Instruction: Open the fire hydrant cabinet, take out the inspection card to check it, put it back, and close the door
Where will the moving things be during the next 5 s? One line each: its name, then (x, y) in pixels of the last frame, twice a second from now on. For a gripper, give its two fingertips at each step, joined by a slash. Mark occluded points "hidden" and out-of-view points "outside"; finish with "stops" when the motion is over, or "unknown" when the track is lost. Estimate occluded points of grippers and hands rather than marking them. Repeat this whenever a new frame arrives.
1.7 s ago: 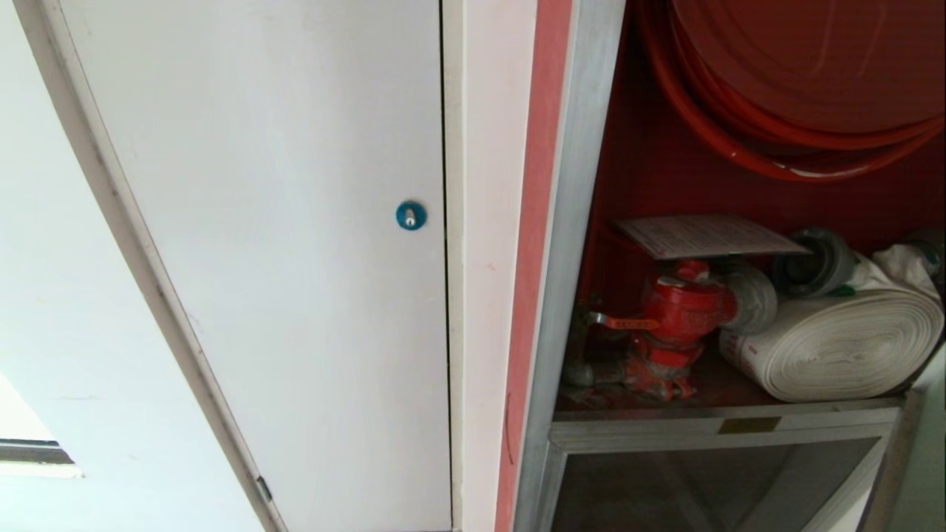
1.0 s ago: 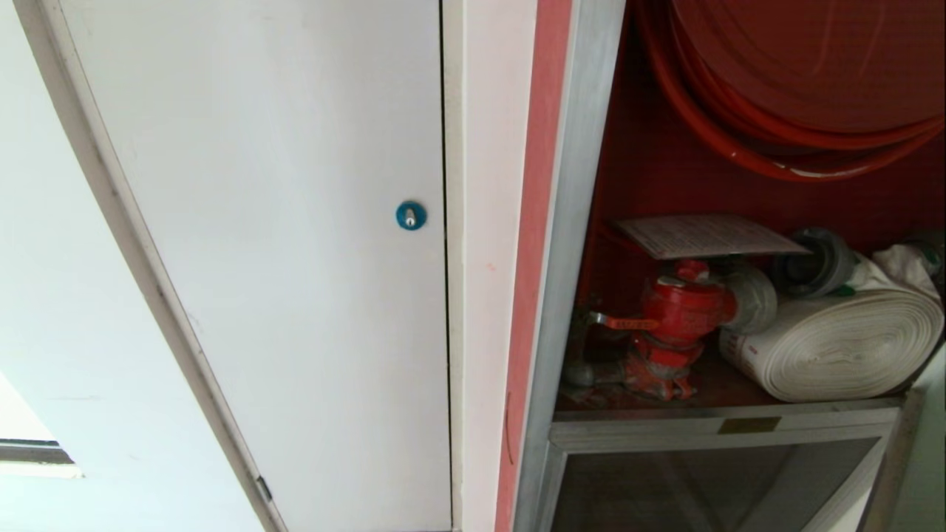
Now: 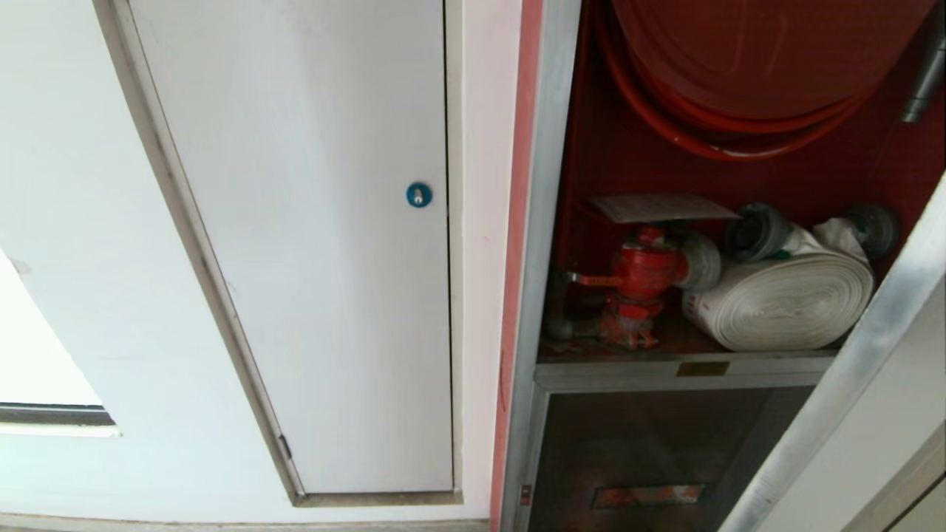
frosted glass cabinet door with metal frame: (872, 399) (804, 238) (761, 189) (750, 179) stops
black gripper with white fingertips: outside outside outside outside outside outside outside outside (939, 467)/(939, 474) (847, 373)/(846, 381) (722, 277)/(720, 284)

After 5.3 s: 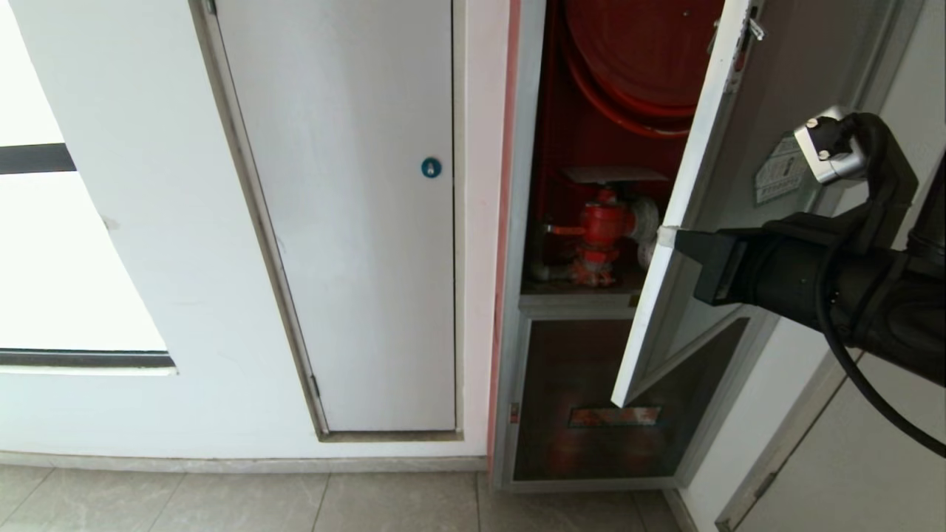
frosted glass cabinet door with metal frame: (749, 179) (749, 179) (749, 179) (749, 179) (749, 179) (757, 180) (766, 183) (780, 191) (802, 207) (826, 223) (848, 235)
black gripper with white fingertips: (664, 232)/(661, 238) (650, 190)/(643, 194) (640, 162)/(631, 165) (653, 144)/(644, 146) (670, 133)/(661, 134) (683, 127)/(674, 128) (699, 126)/(690, 127) (733, 127)/(725, 127) (787, 126)/(777, 126) (847, 122)/(838, 122) (901, 115)/(894, 115)

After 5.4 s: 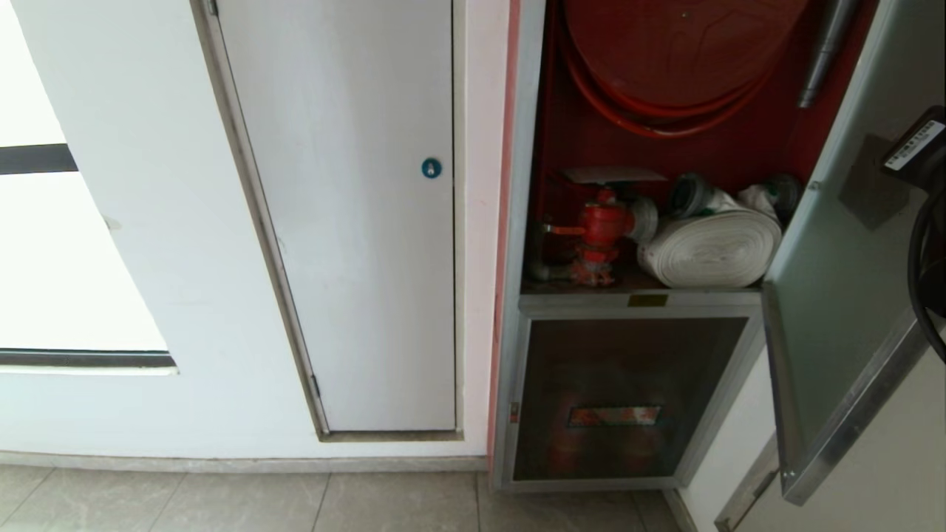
frosted glass cabinet door with metal frame: (866, 245) (873, 259) (877, 257) (879, 249) (880, 241) (881, 233) stops
black gripper with white fingertips: (944, 109)/(939, 109) outside outside outside outside outside outside outside (916, 300)/(906, 300) outside outside

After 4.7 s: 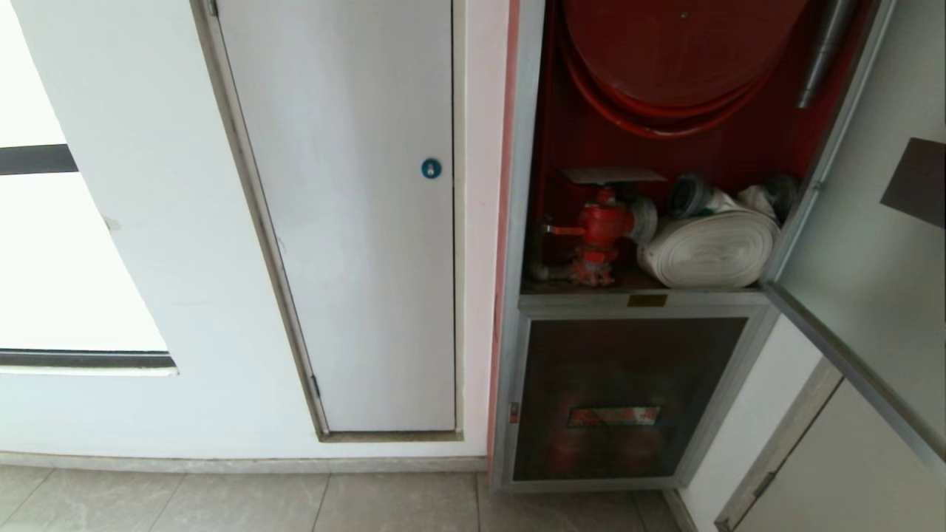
frosted glass cabinet door with metal frame: (881, 231) (881, 231) (881, 231) (881, 231) (881, 231) (881, 231) (887, 246) (896, 268) (911, 313) (924, 361) hidden

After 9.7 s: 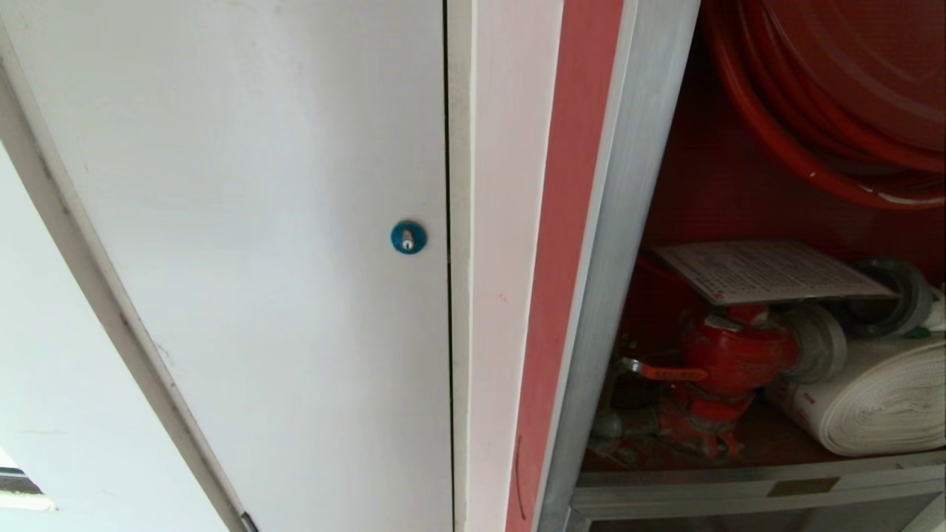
black gripper with white fingertips: outside outside outside outside outside (945, 273)/(918, 381) (929, 251)/(878, 365) (897, 216)/(840, 328) (875, 212)/(826, 320) (872, 195)/(823, 306) (878, 188)/(828, 300)

